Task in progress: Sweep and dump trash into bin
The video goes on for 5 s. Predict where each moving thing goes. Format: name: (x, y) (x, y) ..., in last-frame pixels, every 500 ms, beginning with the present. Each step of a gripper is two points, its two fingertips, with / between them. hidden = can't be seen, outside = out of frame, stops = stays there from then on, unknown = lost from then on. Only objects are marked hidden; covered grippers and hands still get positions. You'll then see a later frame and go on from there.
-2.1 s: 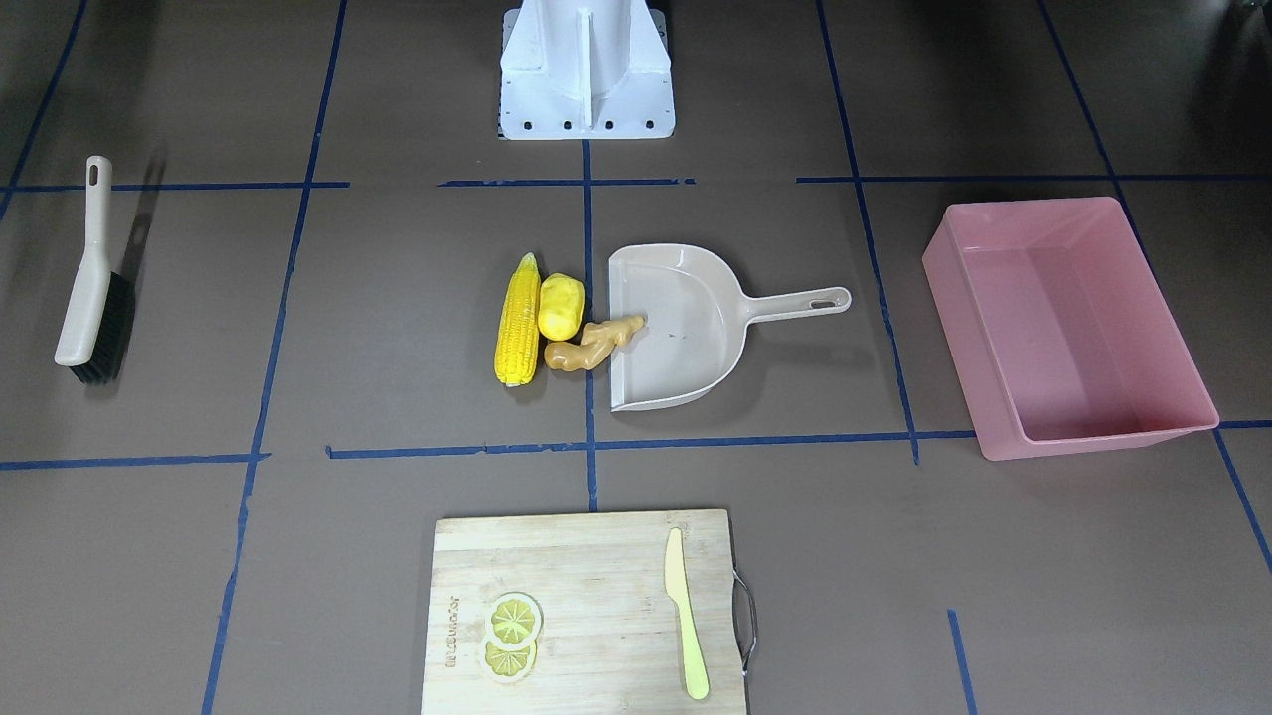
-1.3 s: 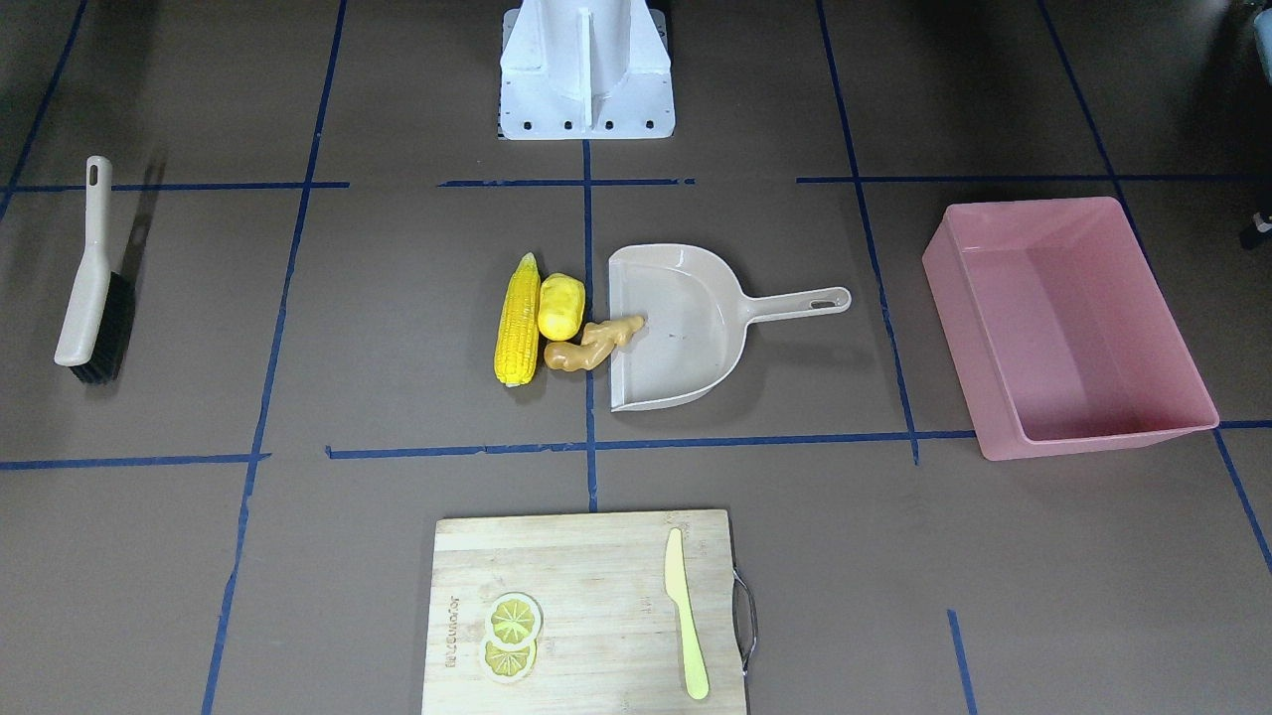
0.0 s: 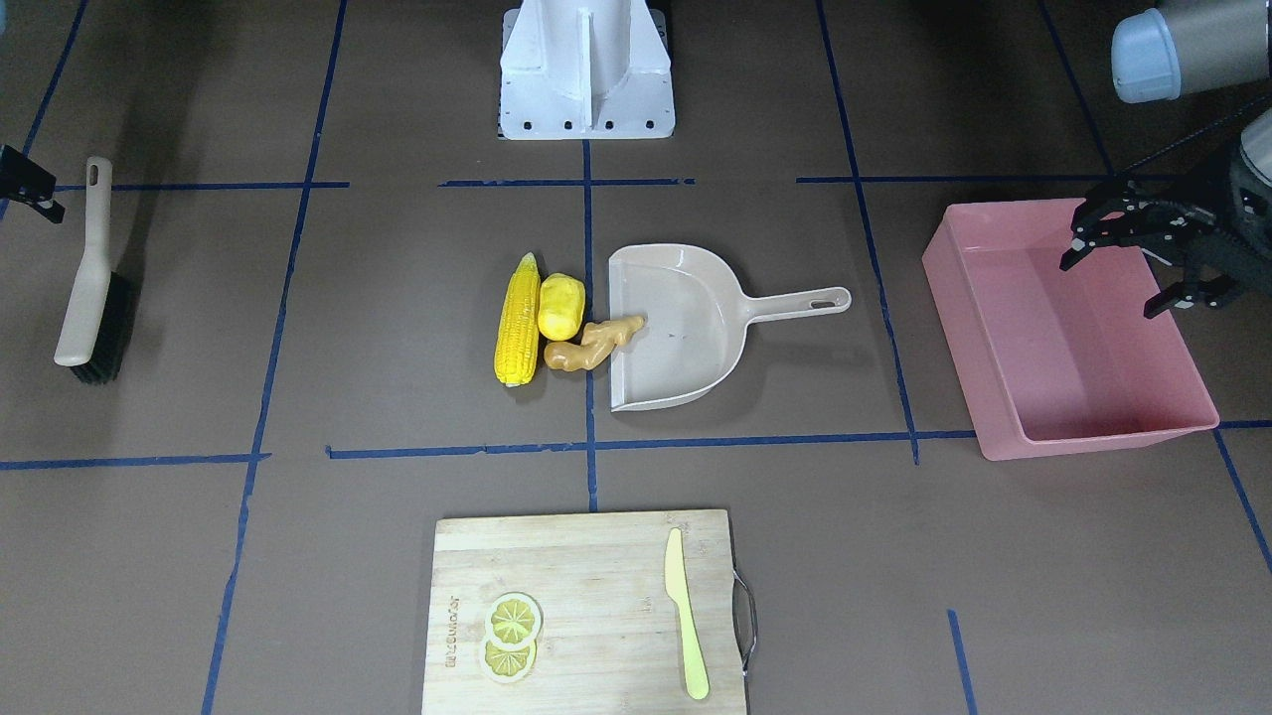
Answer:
white brush with black bristles: (93, 288) (93, 289) (93, 290) (108, 292) (138, 295) (222, 294) (307, 293) (356, 297) (365, 301) (390, 296) (415, 291)
robot's left gripper: (1147, 309)/(1069, 267) (1121, 312)/(1045, 267) (1122, 311)/(1045, 267) (1125, 312)/(1047, 267) (1079, 324)/(1005, 274) (943, 339)/(893, 276) (854, 324)/(824, 261) (827, 327)/(810, 267) (812, 330)/(798, 272) (802, 330)/(790, 276) (794, 320)/(789, 295)
robot's right gripper: (62, 225)/outside (118, 209)/(50, 212) (162, 218)/(97, 220) (148, 229)/(126, 230) (169, 225)/(150, 228) (239, 226)/(221, 231) (327, 219)/(308, 225) (367, 225)/(348, 230) (369, 228)/(349, 233) (372, 226)/(353, 230) (412, 214)/(394, 218)

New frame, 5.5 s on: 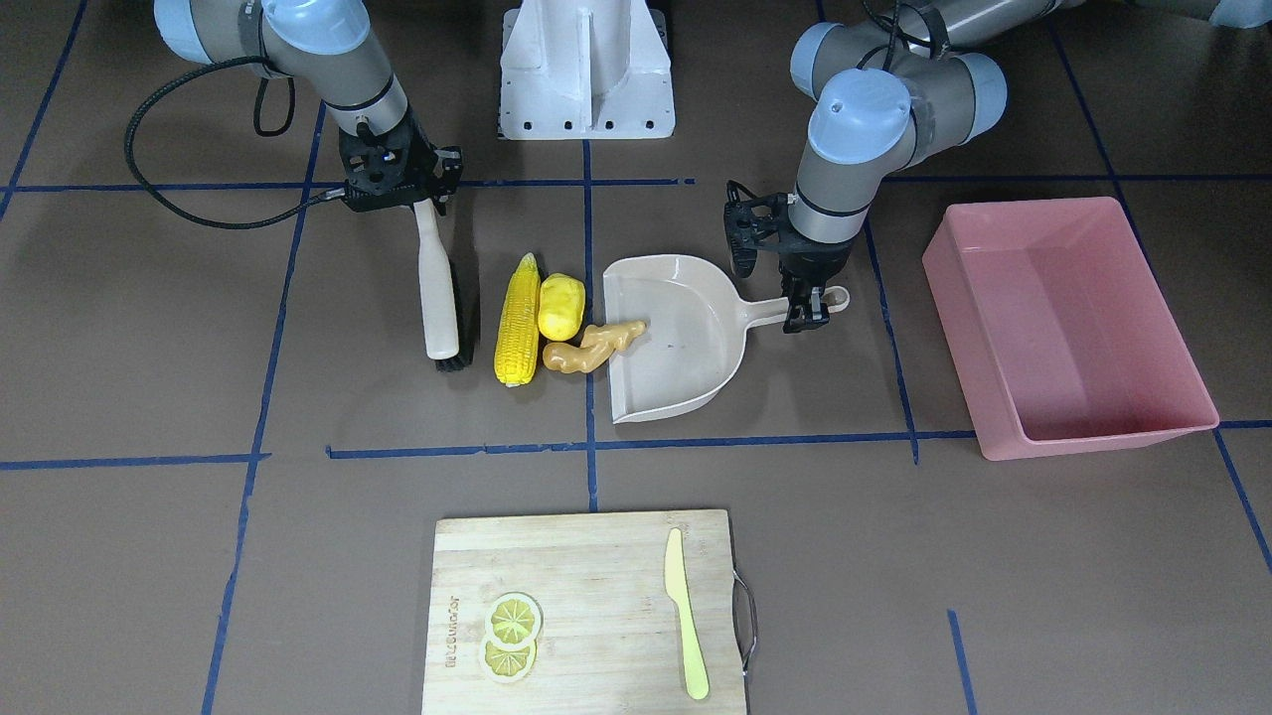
white brush with black bristles: (439, 286) (454, 286) (469, 286) (491, 287) (515, 289) (532, 292) (472, 298) (407, 304) (342, 311) (299, 321) (266, 330)
white dustpan: (688, 332) (685, 333) (682, 335) (658, 333) (626, 329) (603, 326) (605, 330) (607, 334) (610, 339) (732, 326) (873, 309)
yellow corn cob: (519, 322) (519, 322) (519, 322) (537, 320) (562, 319) (573, 316) (574, 319) (575, 323) (576, 327) (697, 317) (837, 303)
yellow lemon-like toy: (560, 306) (560, 306) (560, 306) (573, 299) (590, 289) (600, 281) (601, 284) (603, 287) (604, 291) (715, 276) (845, 257)
ginger root: (594, 348) (591, 348) (587, 349) (600, 348) (619, 346) (621, 346) (627, 350) (634, 354) (641, 359) (766, 345) (911, 326)
robot's left gripper: (794, 330)/(790, 310) (790, 333)/(786, 313) (785, 340)/(782, 320) (755, 330)/(753, 311) (719, 328)/(716, 309) (708, 327)/(706, 308) (709, 329)/(706, 310) (704, 324)/(698, 305) (720, 325)/(711, 305) (816, 307)/(803, 286) (991, 272)/(971, 253)
robot's right gripper: (447, 207)/(428, 211) (463, 210)/(445, 214) (496, 214)/(478, 216) (515, 219)/(498, 222) (544, 216)/(527, 219) (554, 213)/(536, 216) (500, 228)/(481, 230) (467, 234)/(448, 236) (390, 234)/(370, 237) (318, 248)/(298, 251) (303, 256)/(282, 259)

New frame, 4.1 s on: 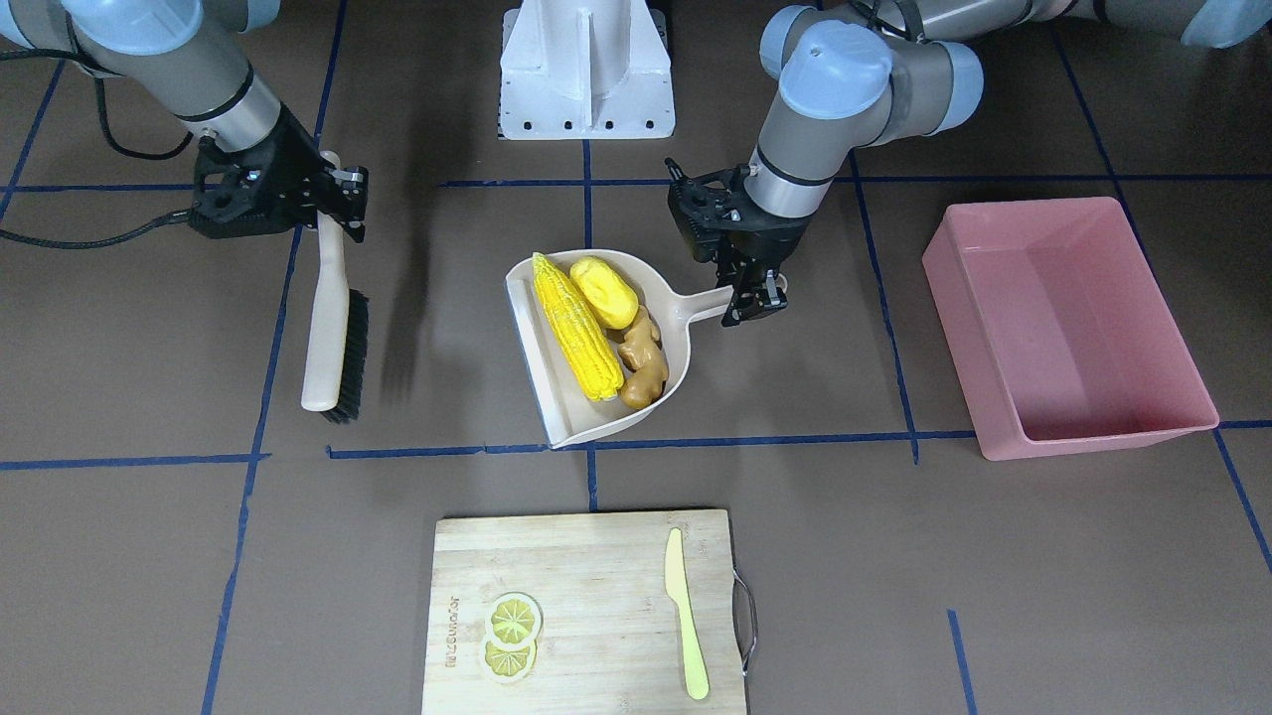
white brush with black bristles: (332, 312) (293, 322) (266, 331) (264, 334) (262, 338) (262, 340) (262, 342) (262, 344) (262, 347) stops
white dustpan: (610, 340) (755, 323) (894, 305) (1019, 284) (1139, 264) (1177, 267) (1215, 270) (1248, 276) (1265, 290) (1166, 301) (1029, 308)
yellow corn cob: (576, 328) (720, 315) (857, 300) (980, 279) (1093, 263) (1062, 307) (1031, 352) (1008, 385) stops
yellow lemon-like toy: (604, 292) (736, 273) (865, 254) (990, 236) (1109, 219) (1140, 224) (1171, 229) (1158, 244) (1012, 292) hidden hidden
ginger root: (642, 360) (790, 342) (931, 323) (1057, 301) (1176, 280) (1200, 279) (1224, 279) (1209, 291) (1072, 343) hidden hidden
robot's left gripper: (729, 324)/(720, 304) (842, 302)/(827, 282) (1022, 267)/(1001, 248) (1183, 243)/(1162, 225) outside/(1257, 207) outside outside outside outside outside (1180, 310)/(1165, 287)
robot's right gripper: (373, 236)/(353, 238) (314, 250)/(293, 253) (302, 257)/(281, 259) (300, 260)/(280, 263) (299, 264)/(279, 266) (299, 266)/(279, 269) (301, 269)/(280, 271) (300, 271)/(279, 273) stops

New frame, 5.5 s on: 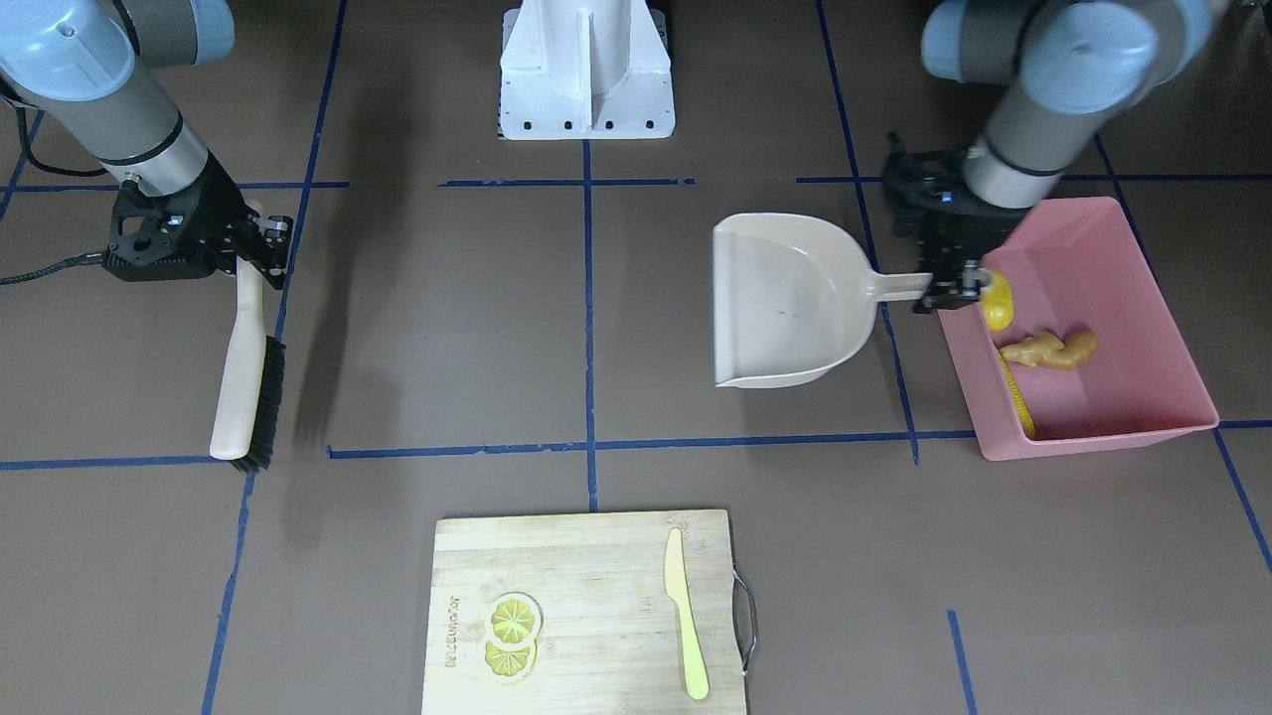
white brush with black bristles: (248, 357) (256, 357) (264, 358) (261, 359) (214, 344) (141, 320) (72, 298) (57, 296) (41, 295) (33, 294) (43, 295)
white dustpan: (807, 298) (743, 299) (682, 300) (686, 307) stops
robot's left gripper: (929, 311)/(925, 290) (809, 304)/(805, 284) (788, 307)/(785, 288) (803, 331)/(798, 301) (874, 341)/(860, 287) (1074, 312)/(1033, 253) (1256, 290)/(1188, 234) outside/(1250, 255) outside/(1258, 260) stops
robot's right gripper: (290, 285)/(269, 286) (297, 287)/(275, 289) (299, 287)/(277, 289) (300, 289)/(279, 291) (266, 283)/(245, 285) (183, 264)/(161, 265) (110, 236)/(89, 237) (92, 242)/(73, 242) (83, 238)/(63, 238) stops

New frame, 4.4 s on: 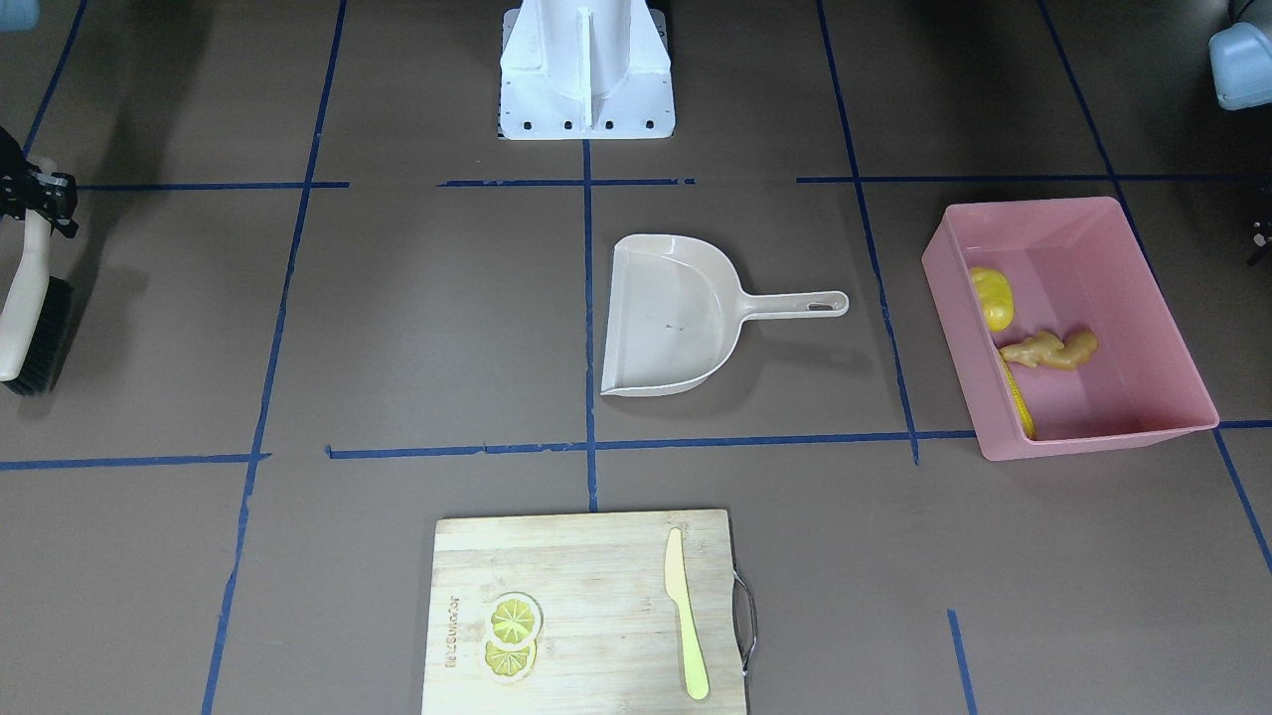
white brush with black bristles: (30, 294) (40, 295) (51, 295) stops
robot's left gripper: outside/(1259, 261) outside/(1260, 262) outside/(1263, 264) outside outside outside outside outside outside outside outside
robot's right gripper: (82, 238)/(62, 238) (83, 239)/(62, 240) (92, 238)/(35, 239) (15, 218)/outside outside outside outside outside outside stops

